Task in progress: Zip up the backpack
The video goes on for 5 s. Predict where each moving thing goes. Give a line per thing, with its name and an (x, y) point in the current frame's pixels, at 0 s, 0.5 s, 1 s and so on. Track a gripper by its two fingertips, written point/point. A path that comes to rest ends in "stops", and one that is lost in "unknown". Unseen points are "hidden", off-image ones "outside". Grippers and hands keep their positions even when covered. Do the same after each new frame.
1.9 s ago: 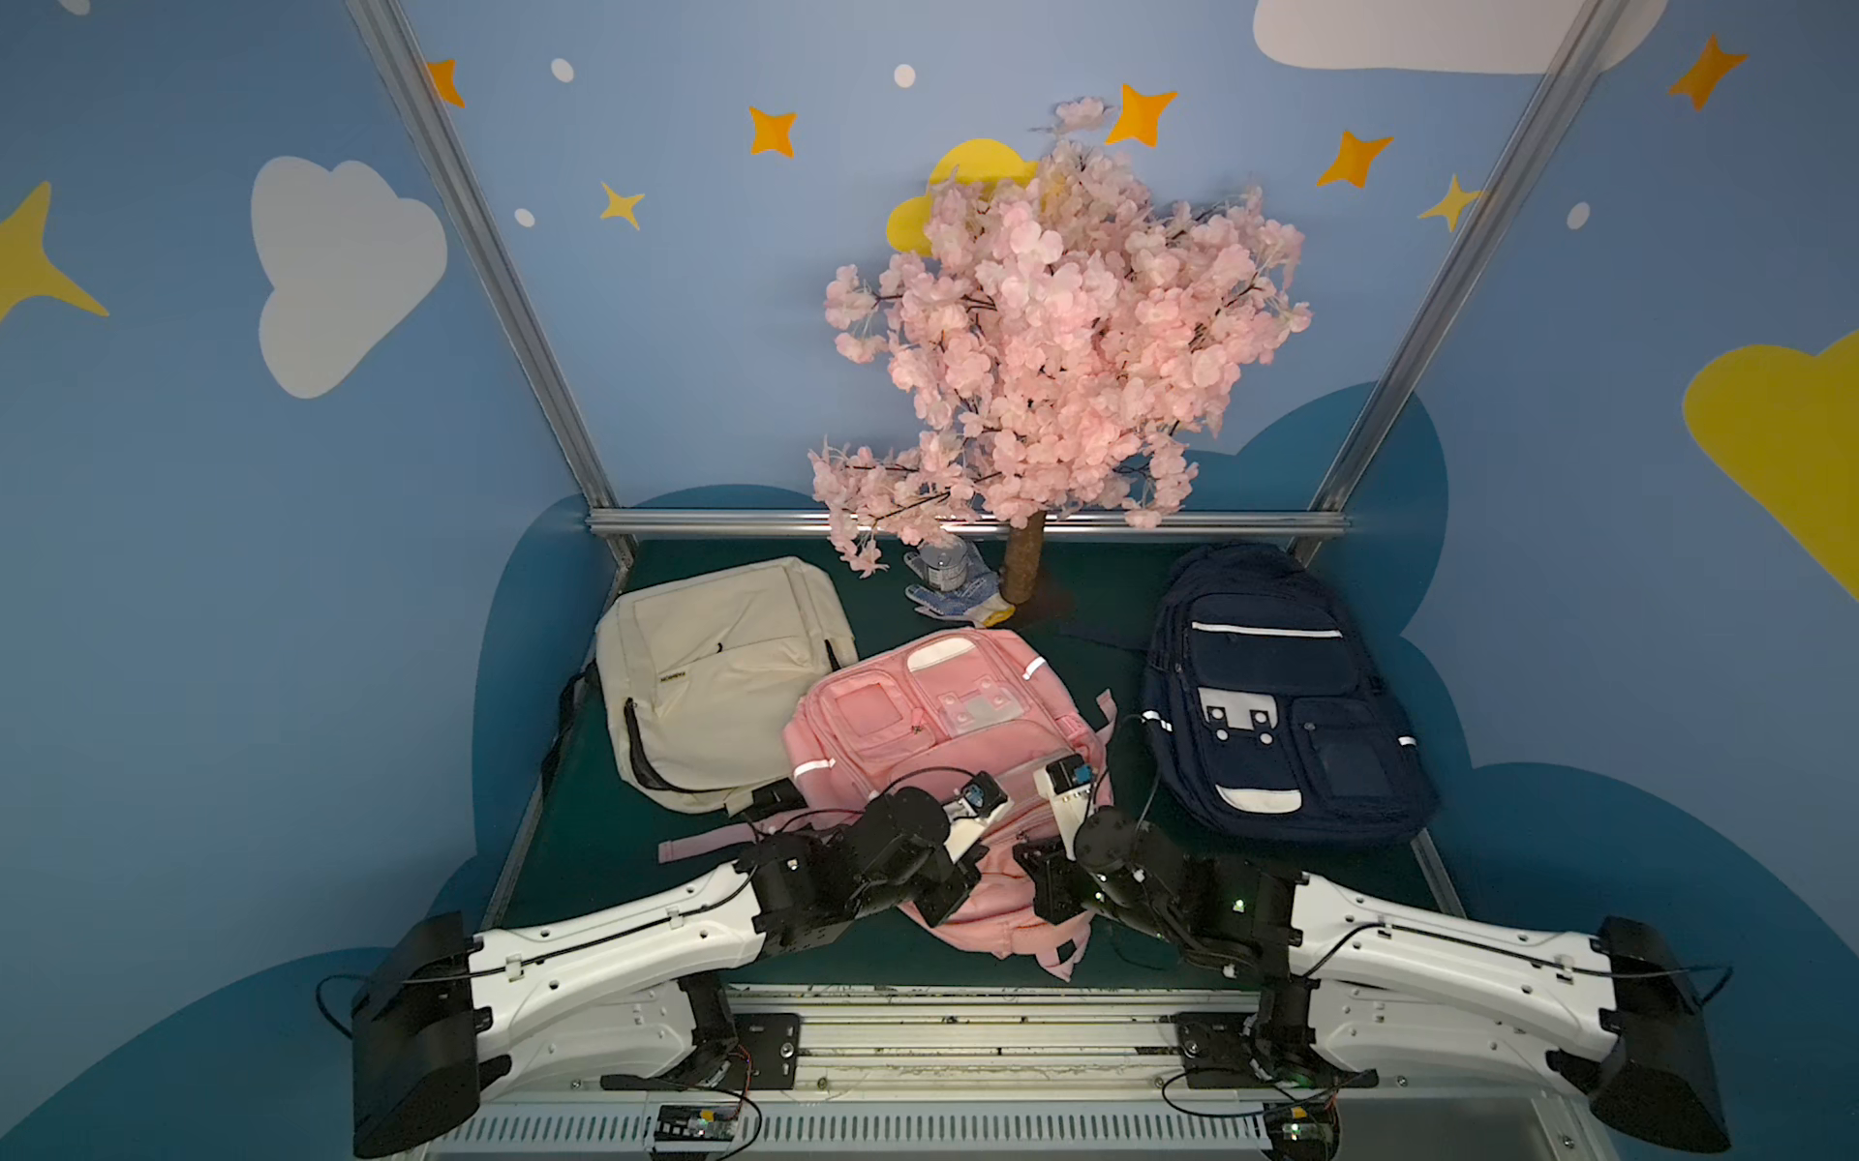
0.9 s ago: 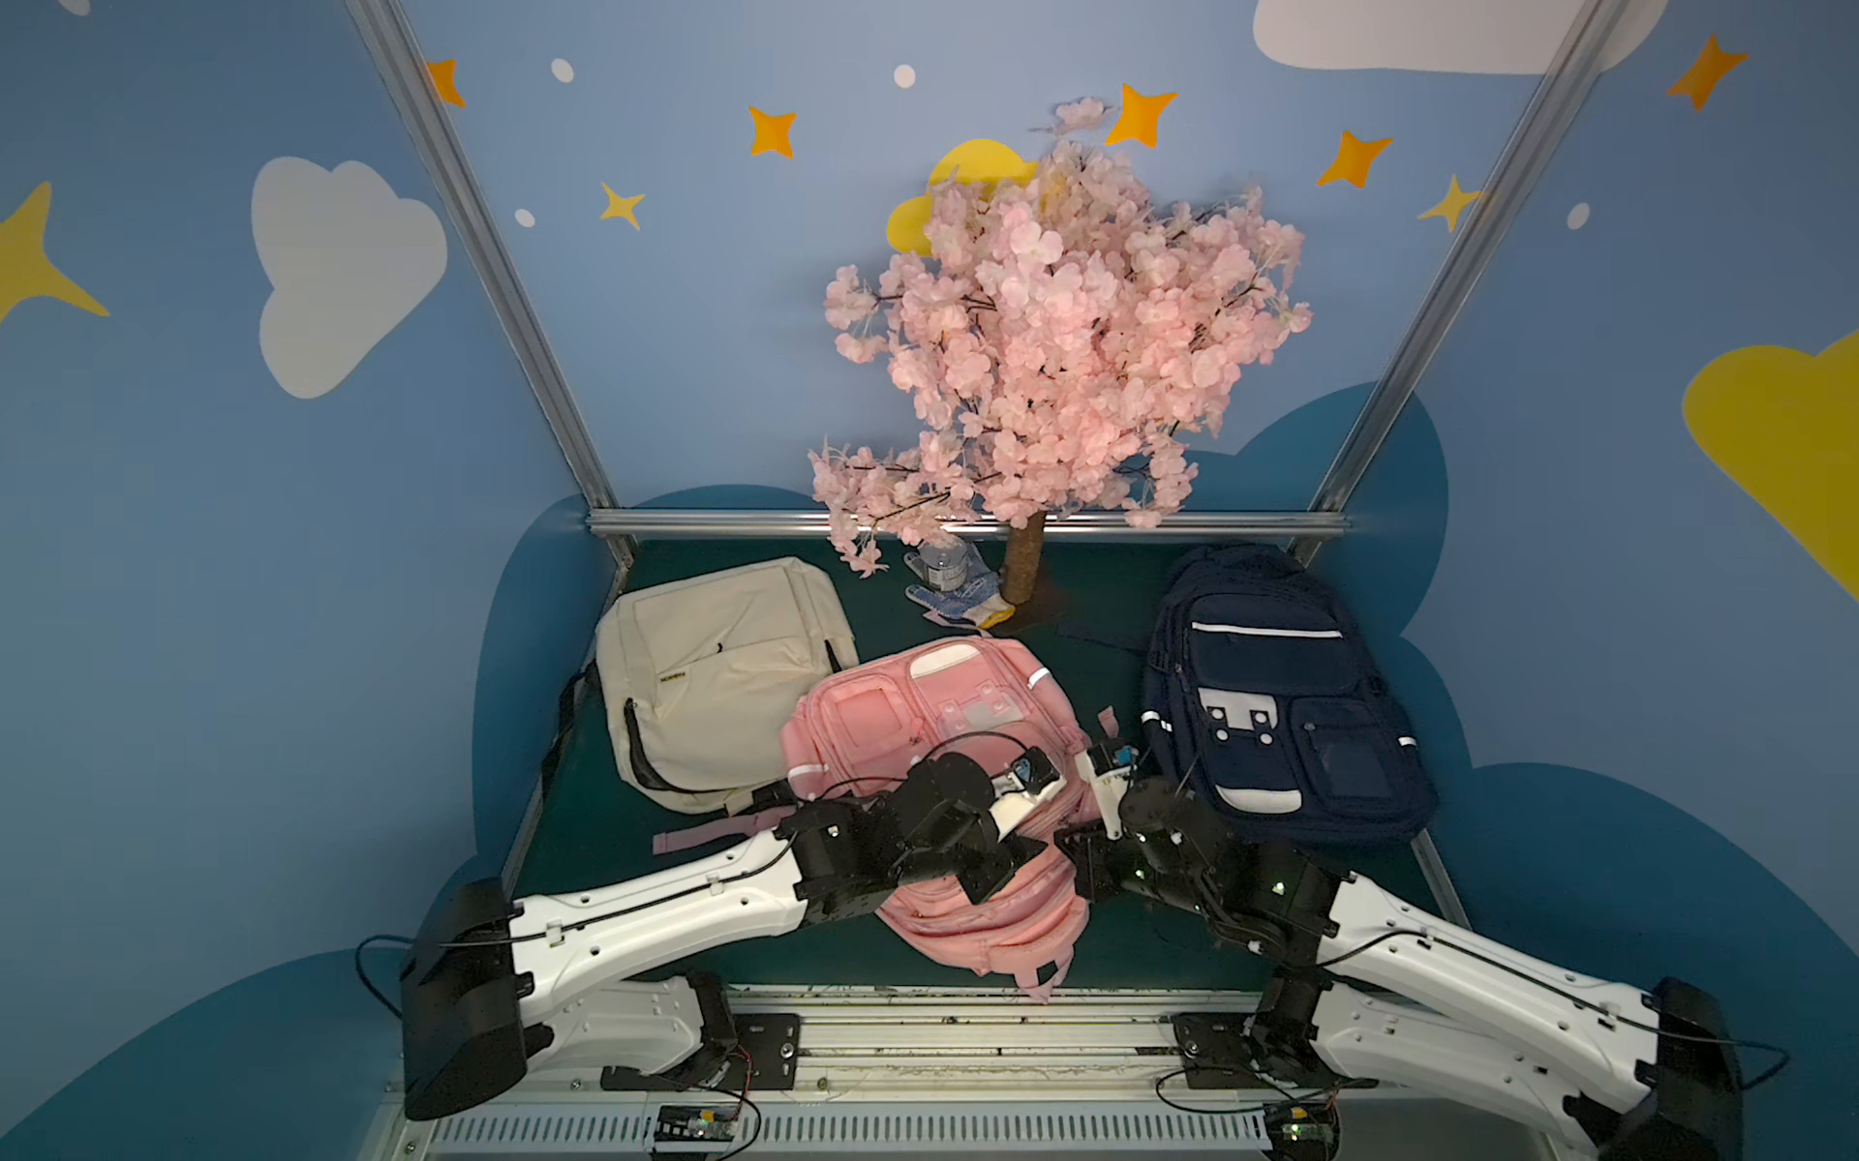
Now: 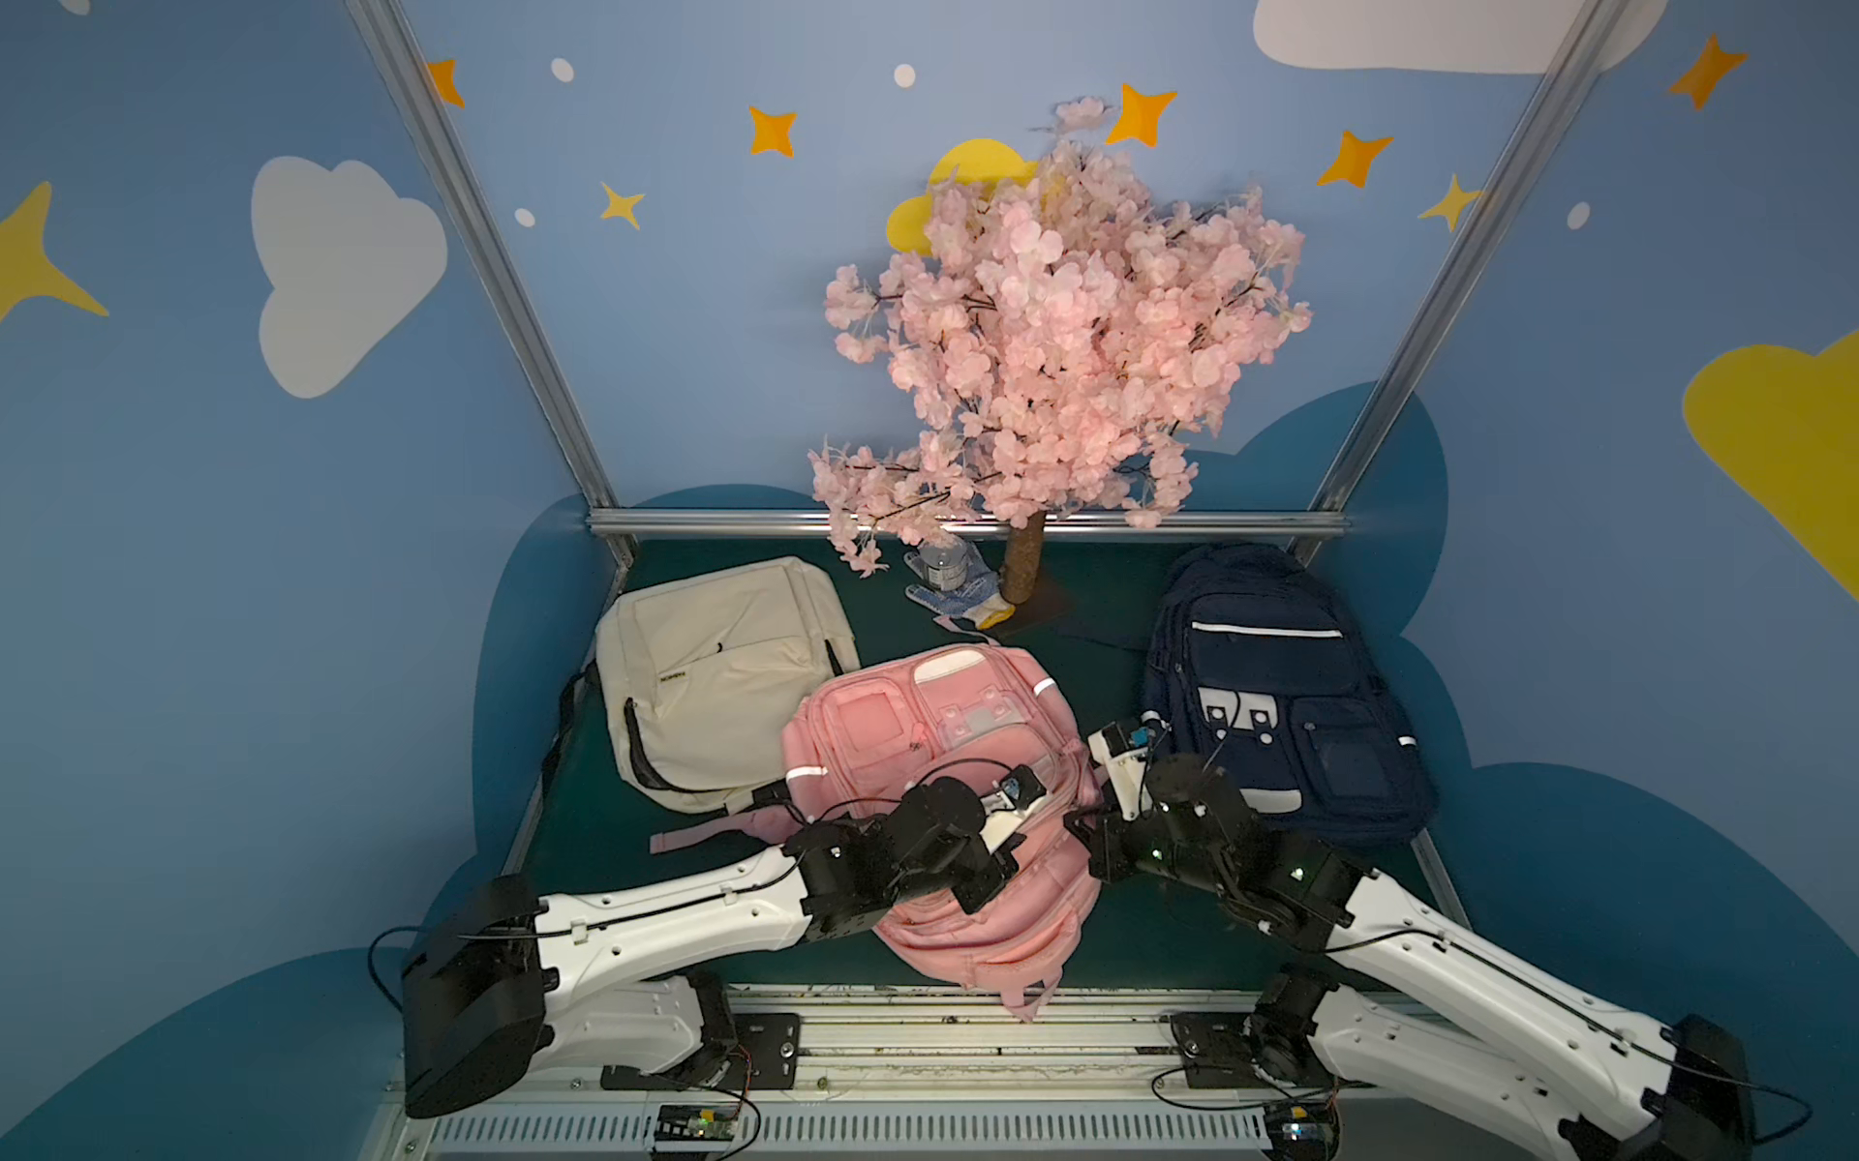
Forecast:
robot's right gripper: (1071, 813)/(1071, 813) (1081, 795)/(1081, 795) (1060, 814)/(1061, 814) (1056, 815)/(1073, 809) (1052, 817)/(1079, 808) (1061, 801)/(1074, 800) (1084, 875)/(1093, 875) (1062, 846)/(1077, 843) (1043, 861)/(1063, 856) (1048, 855)/(1057, 853) (1061, 855)/(1063, 854)

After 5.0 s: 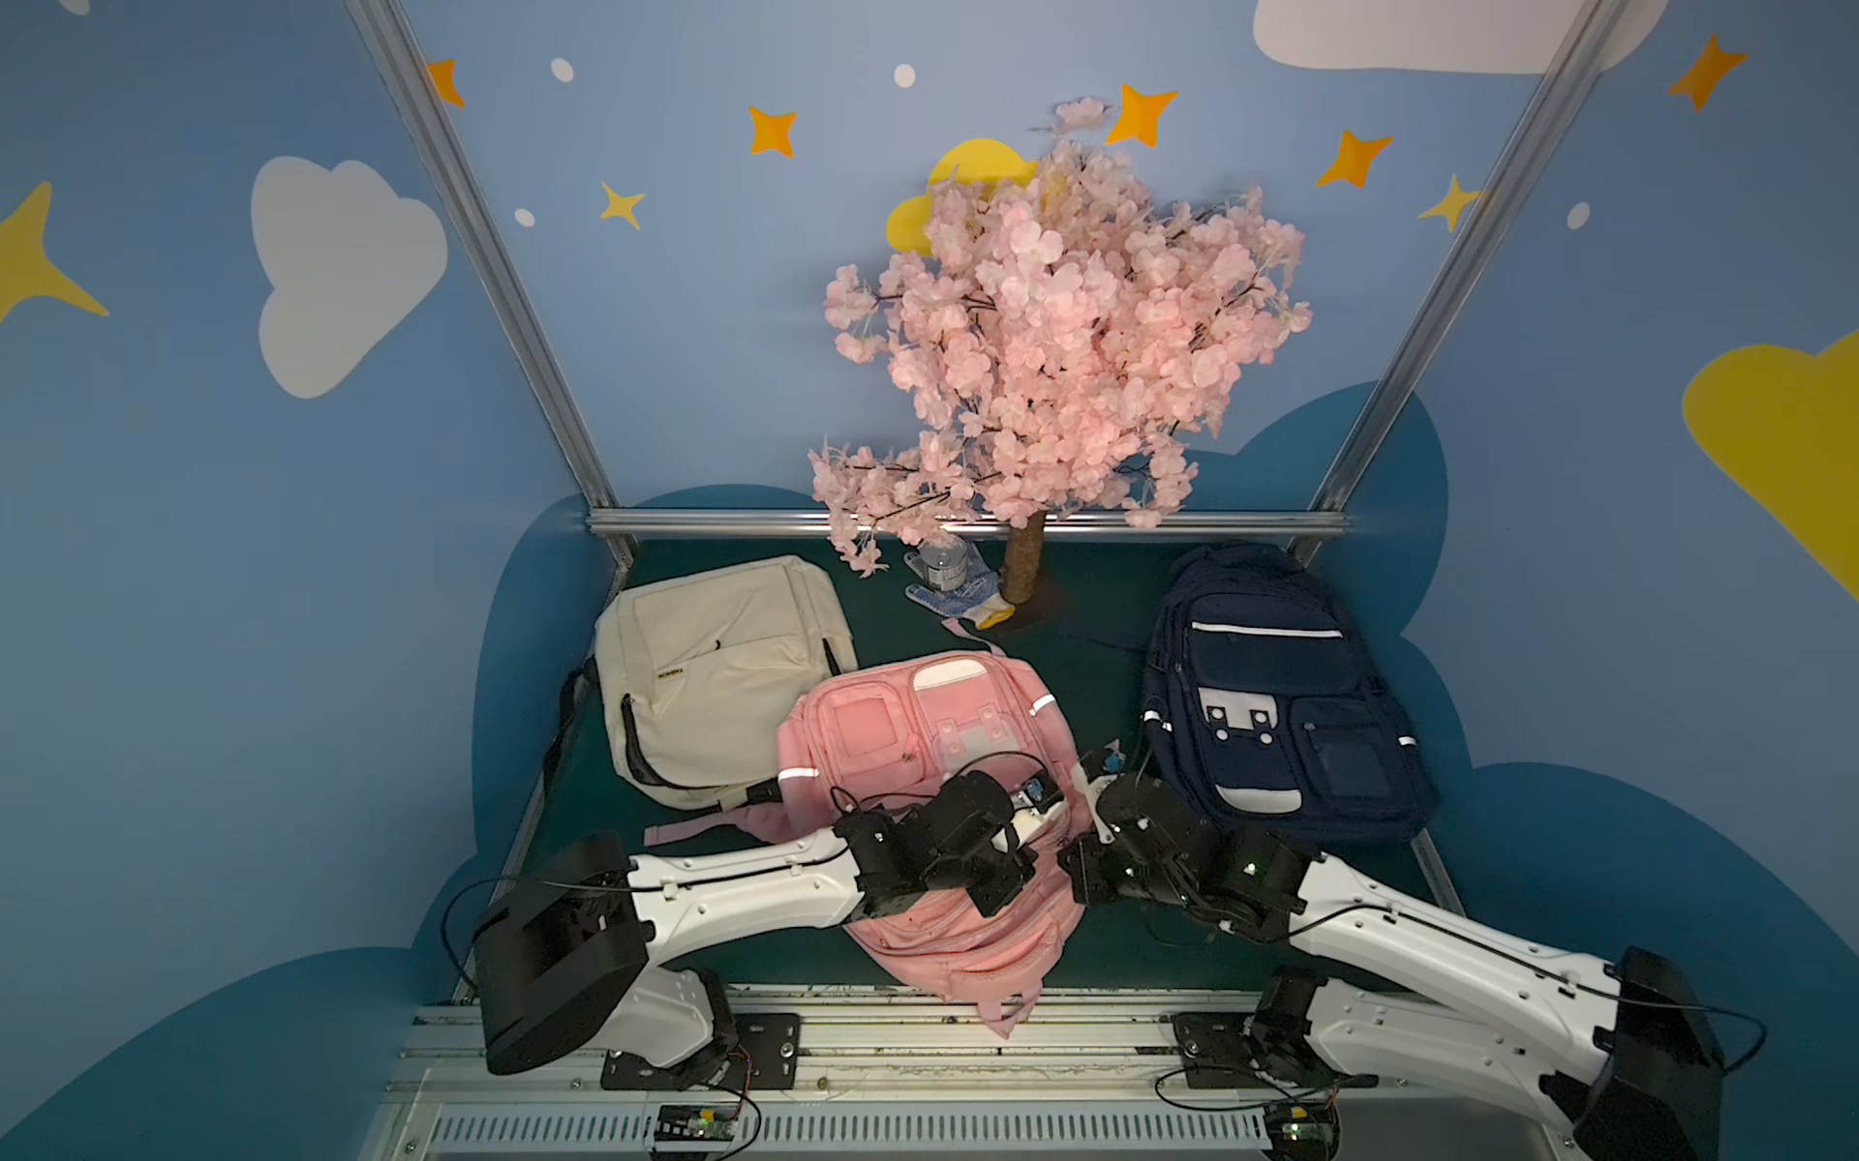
pink backpack: (935, 819) (953, 824) (970, 833) (967, 848) (967, 842) (973, 836) (973, 833) (974, 828) (979, 804) (986, 785) (998, 775)
robot's left gripper: (1033, 853)/(1035, 855) (1047, 850)/(1048, 852) (1057, 857)/(1059, 859) (1045, 876)/(1046, 878) (1050, 878)/(1051, 880) (1059, 881)/(1067, 897) (929, 752)/(984, 776) (800, 766)/(854, 755) (849, 764)/(850, 764) (853, 805)/(854, 805) (888, 834)/(888, 833)
robot's right gripper: (1061, 855)/(1063, 854) (1086, 841)/(1088, 841) (1116, 808)/(1117, 808) (1102, 792)/(1103, 792) (1096, 780)/(1097, 780) (1095, 764)/(1103, 765) (1108, 789)/(1149, 795) (1093, 858)/(1134, 872) (1097, 859)/(1098, 859) (1105, 726)/(1105, 726) (1030, 668)/(1074, 665)

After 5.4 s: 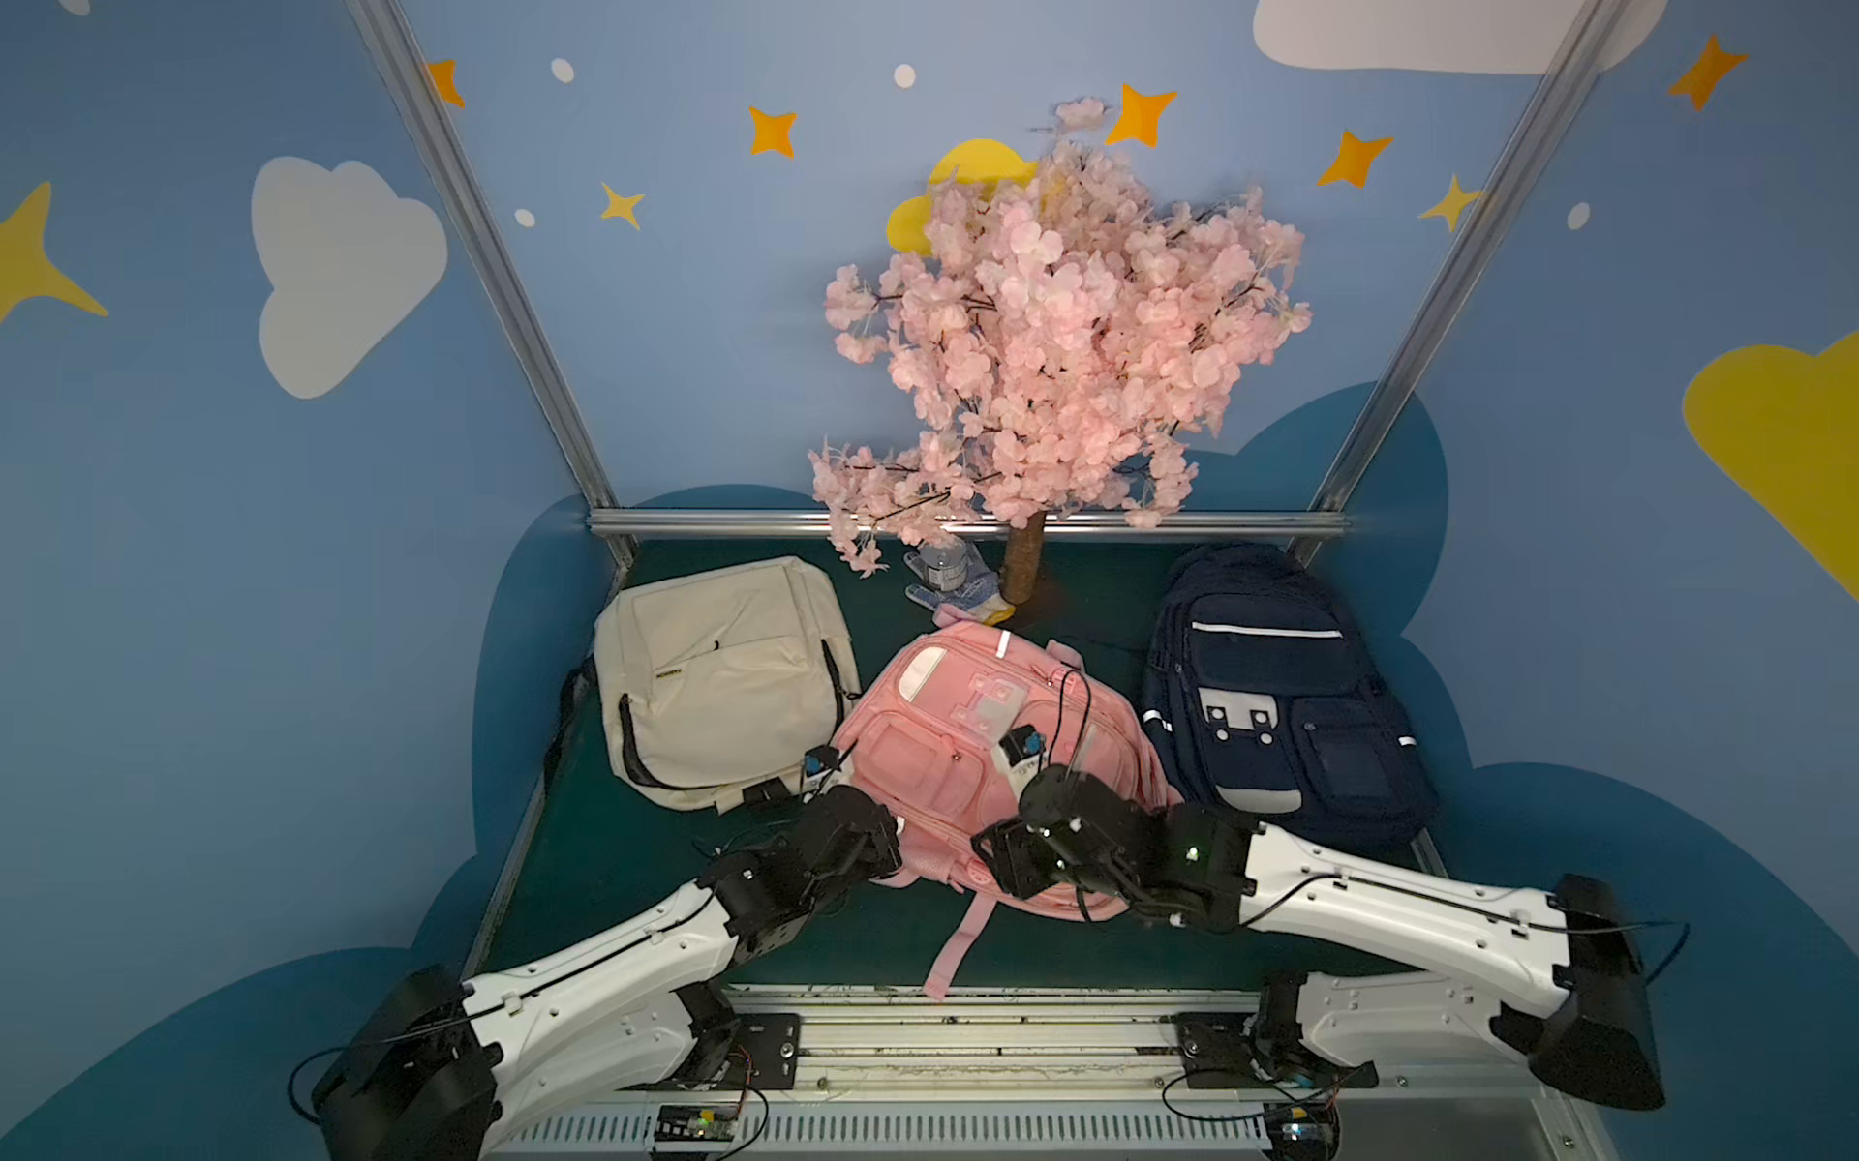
pink backpack: (1008, 766) (1014, 763) (1014, 758) (1014, 755) (999, 748) (988, 744) (978, 743) (966, 744) (955, 747) stops
robot's left gripper: (895, 824)/(895, 824) (897, 821)/(897, 821) (899, 817)/(899, 817) (898, 812)/(898, 812) (886, 786)/(886, 785) (874, 760)/(874, 760) (847, 712)/(850, 711) (842, 804)/(878, 789) (869, 868)/(899, 851) (890, 818)/(891, 817) (873, 792)/(873, 791)
robot's right gripper: (975, 838)/(1010, 823) (940, 898)/(970, 887) (955, 856)/(975, 850) (960, 847)/(961, 846) (956, 859)/(957, 859) (981, 876)/(983, 875) (1041, 875)/(1042, 875) (987, 871)/(988, 871) (949, 889)/(950, 888) (967, 886)/(968, 886) (1062, 846)/(1062, 846)

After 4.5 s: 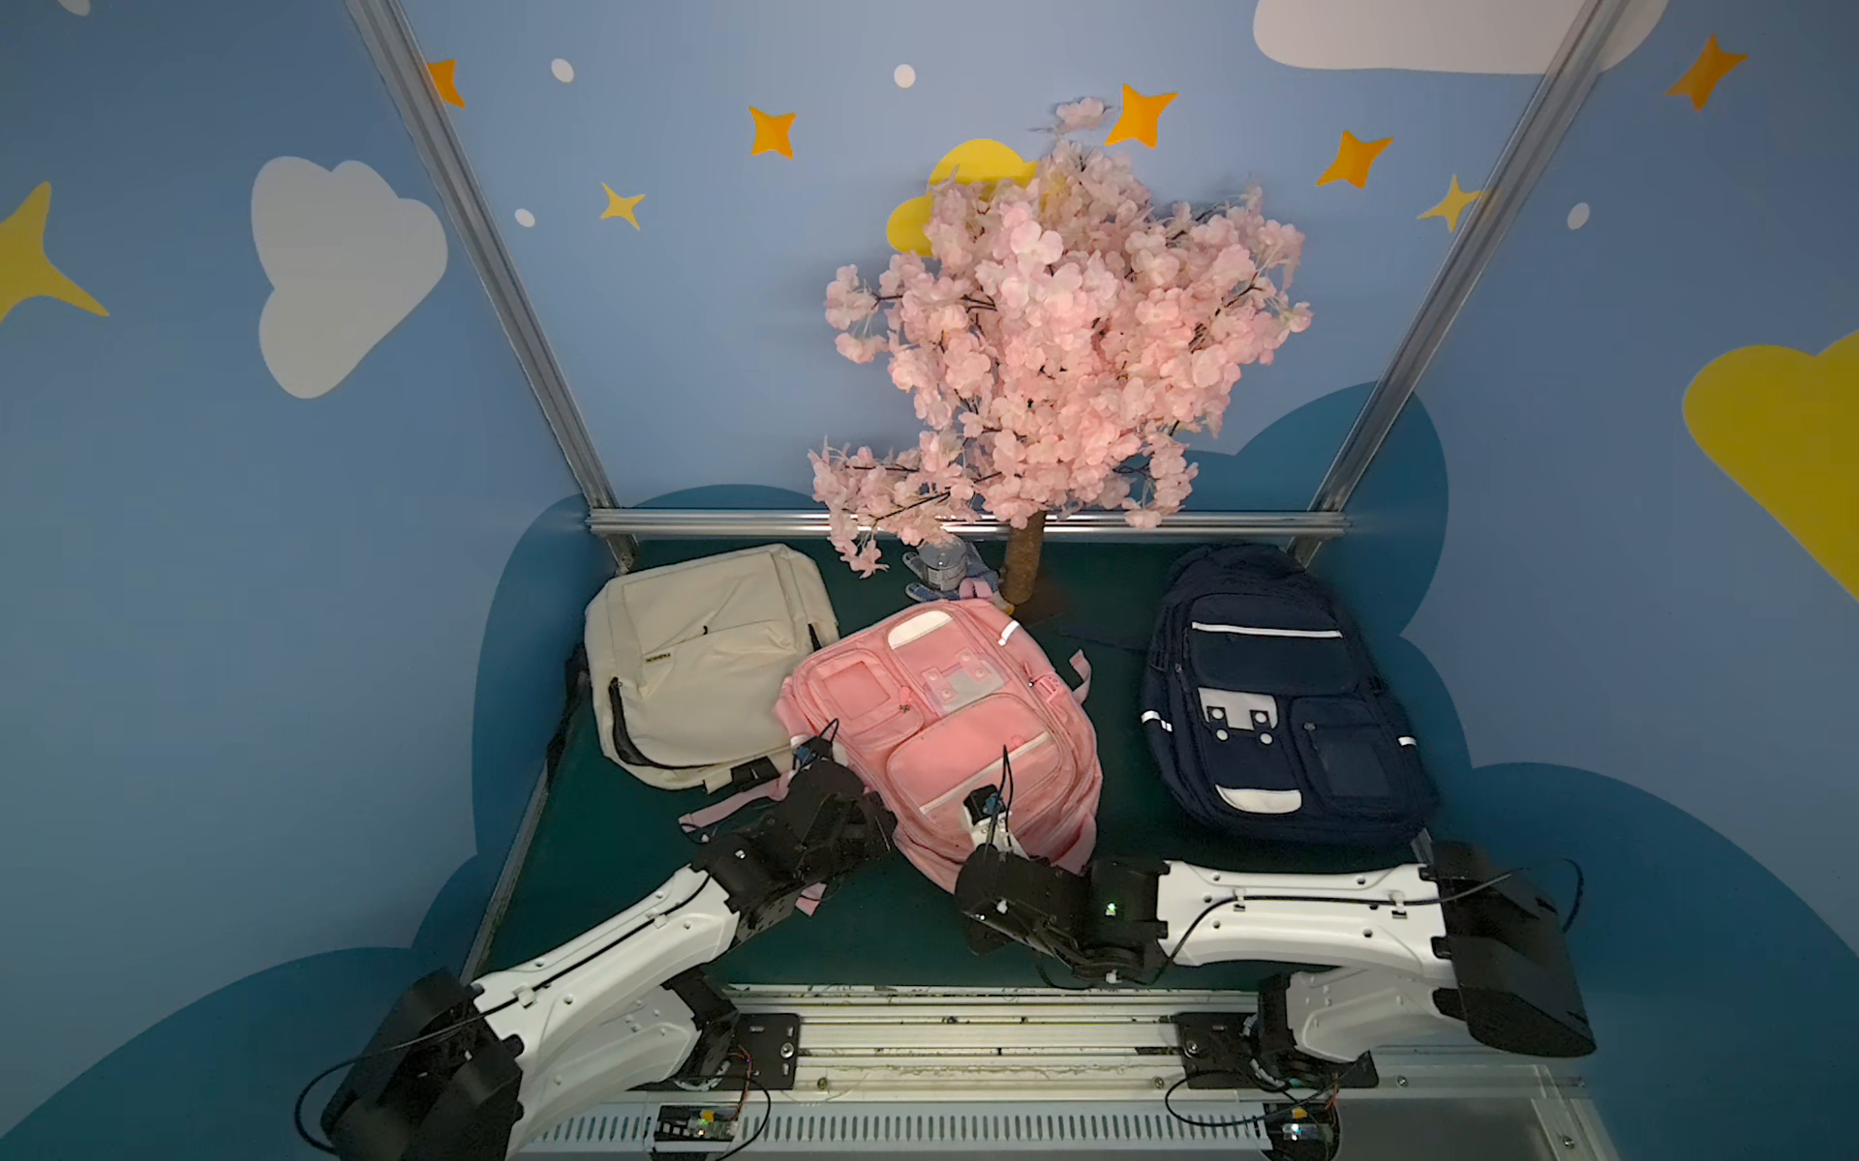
pink backpack: (944, 749) (942, 743) (924, 756) (909, 770) (906, 772) (908, 779) (909, 788) (908, 792) (906, 795) (909, 804) (912, 813)
robot's left gripper: (890, 818)/(891, 817) (873, 792)/(873, 791) (831, 750)/(848, 742) (812, 869)/(841, 848) (833, 882)/(843, 875) (815, 868)/(816, 867) (839, 802)/(880, 800) (975, 835)/(1012, 865) (1002, 873)/(1012, 884) (1002, 894)/(1002, 895) (987, 883)/(1011, 911)
robot's right gripper: (967, 886)/(968, 886) (1062, 846)/(1062, 846) (1000, 879)/(1001, 879) (921, 898)/(922, 898) (920, 904)/(921, 904) (1038, 870)/(1038, 869) (1033, 863)/(1033, 863) (1017, 860)/(1018, 860) (1023, 860)/(1024, 860) (1049, 839)/(1050, 838) (1058, 822)/(1059, 822)

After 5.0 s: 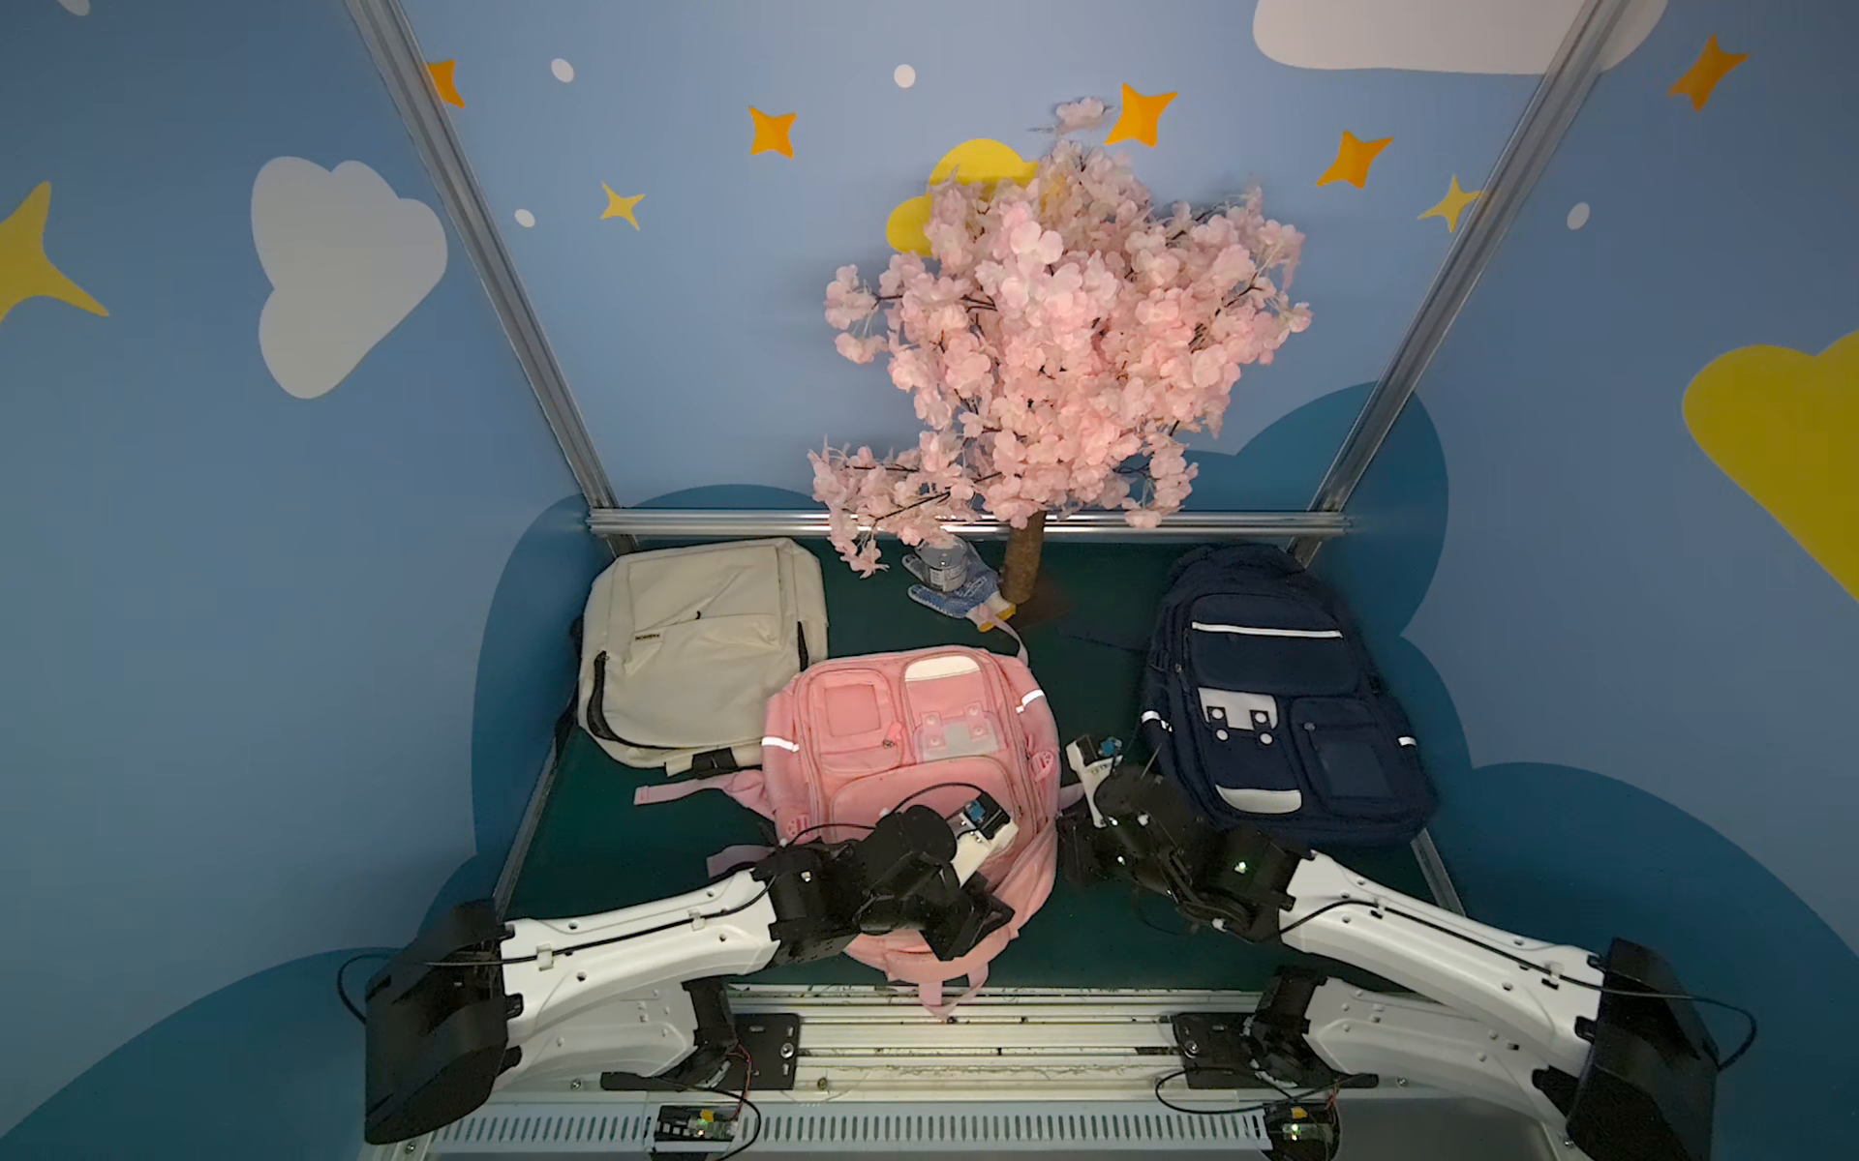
pink backpack: (912, 813) (903, 821) (916, 837) (915, 836) (948, 764) (973, 720) (973, 689) (1002, 679) (1050, 689) (1097, 700) (1169, 703)
robot's left gripper: (987, 883)/(1011, 911) (1011, 866)/(1027, 883) (1019, 893)/(1020, 894) (1016, 879)/(1017, 879) (1022, 683)/(1023, 683) (1015, 578)/(1016, 577) (995, 530)/(996, 530) (989, 528)/(991, 528) (960, 540)/(961, 540) (969, 586)/(997, 578) (939, 655)/(991, 652)
robot's right gripper: (1058, 822)/(1059, 822) (1040, 835)/(1041, 835) (1074, 783)/(1075, 783) (1053, 757)/(1075, 753) (1140, 729)/(1184, 722) (1113, 809)/(1154, 778) (1054, 856)/(1084, 805) (1040, 786)/(1059, 771) (1175, 716)/(1177, 715) (1218, 707)/(1220, 707) (1301, 706)/(1303, 707)

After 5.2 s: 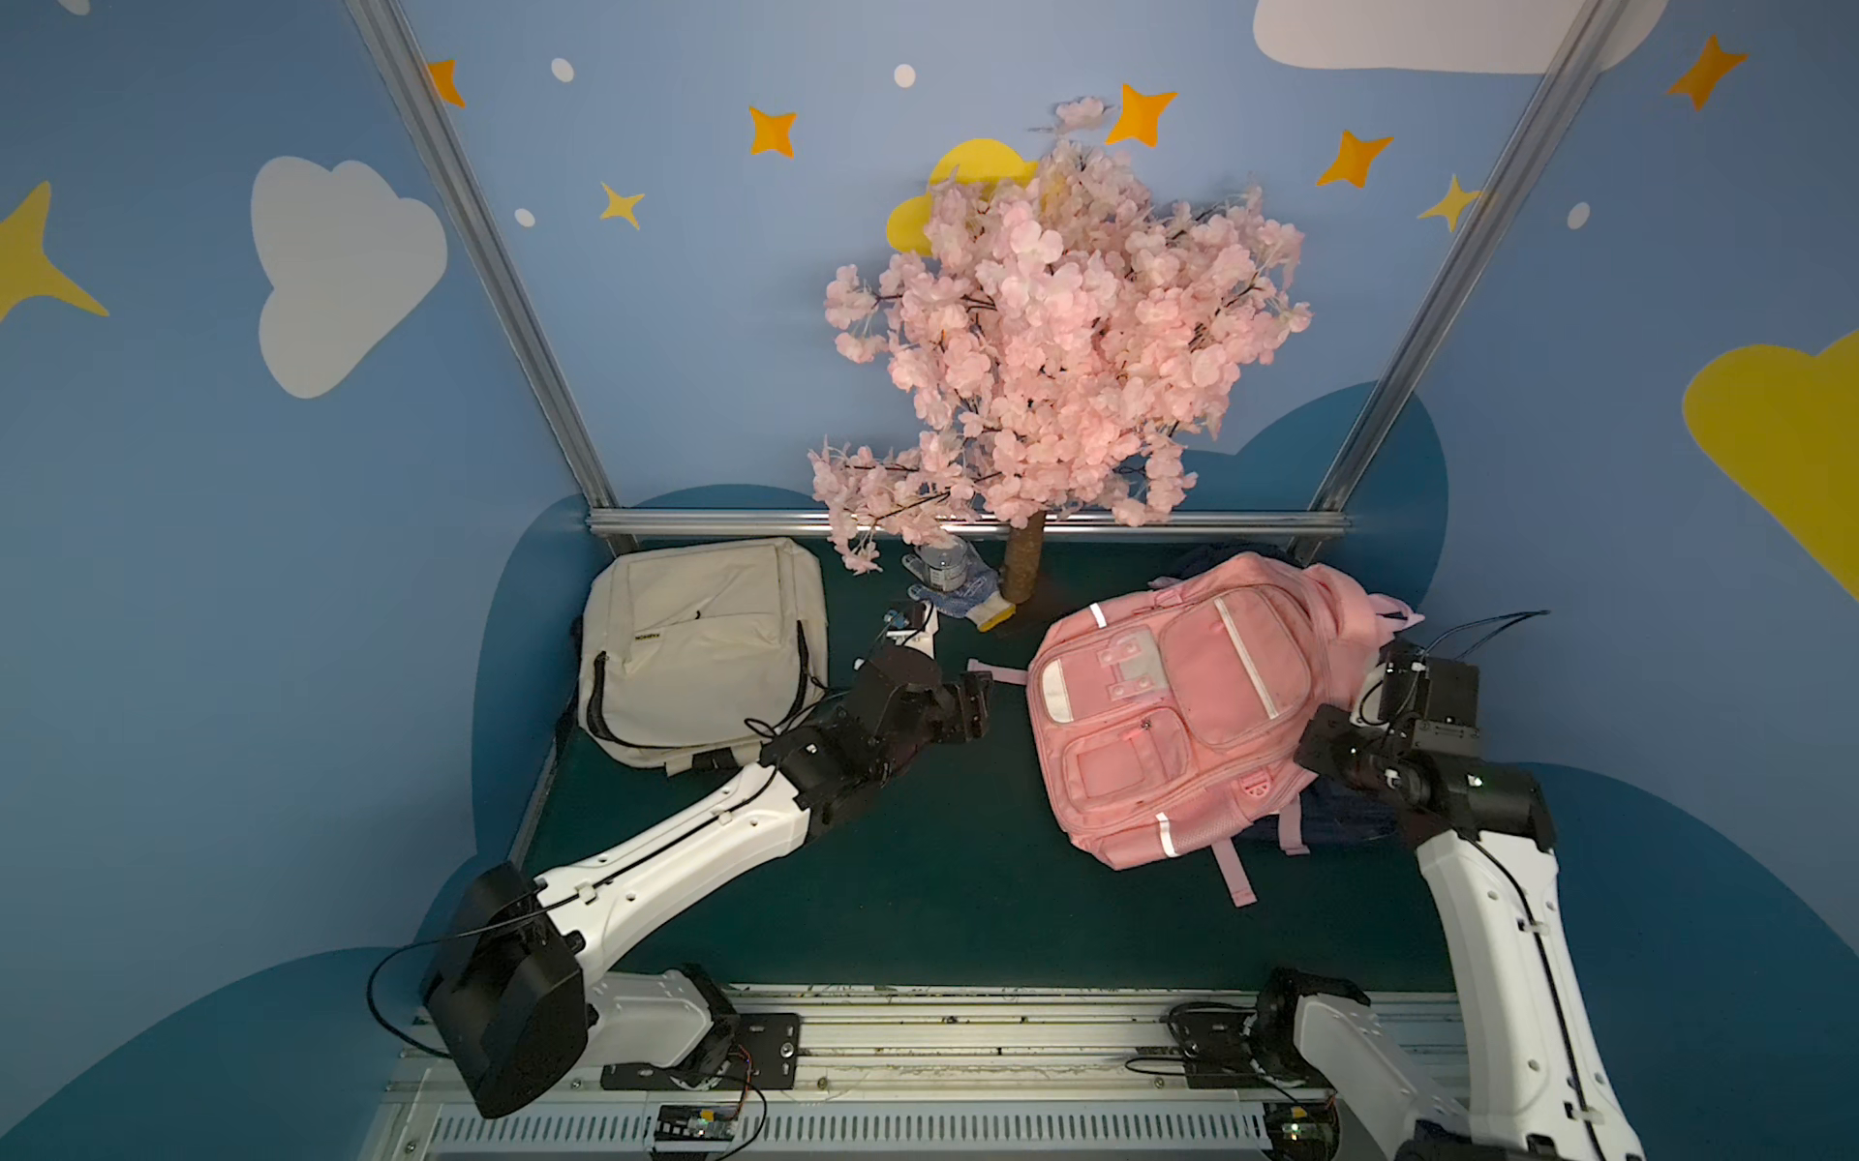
beige backpack: (703, 653) (703, 653) (703, 653) (705, 652) (726, 660) (799, 707) (811, 717) (803, 714) (807, 764) stops
robot's left gripper: (933, 675)/(986, 675) (953, 707)/(1003, 709) (810, 703)/(866, 693) (757, 713)/(807, 704) (809, 717)/(810, 717) (930, 737)/(957, 727) (736, 741)/(773, 717) (807, 801)/(838, 783) (835, 807)/(874, 789) (748, 824)/(788, 796) (789, 839)/(825, 816)
robot's right gripper: (1323, 735)/(1325, 736) (1338, 696)/(1372, 715) (1297, 680)/(1365, 714) (1148, 748)/(1207, 760) (1078, 792)/(1134, 789) (1033, 814)/(1087, 807) (897, 821)/(950, 803) (898, 795)/(943, 788) (961, 745)/(1010, 742) (926, 840)/(977, 835) (947, 808)/(948, 808)

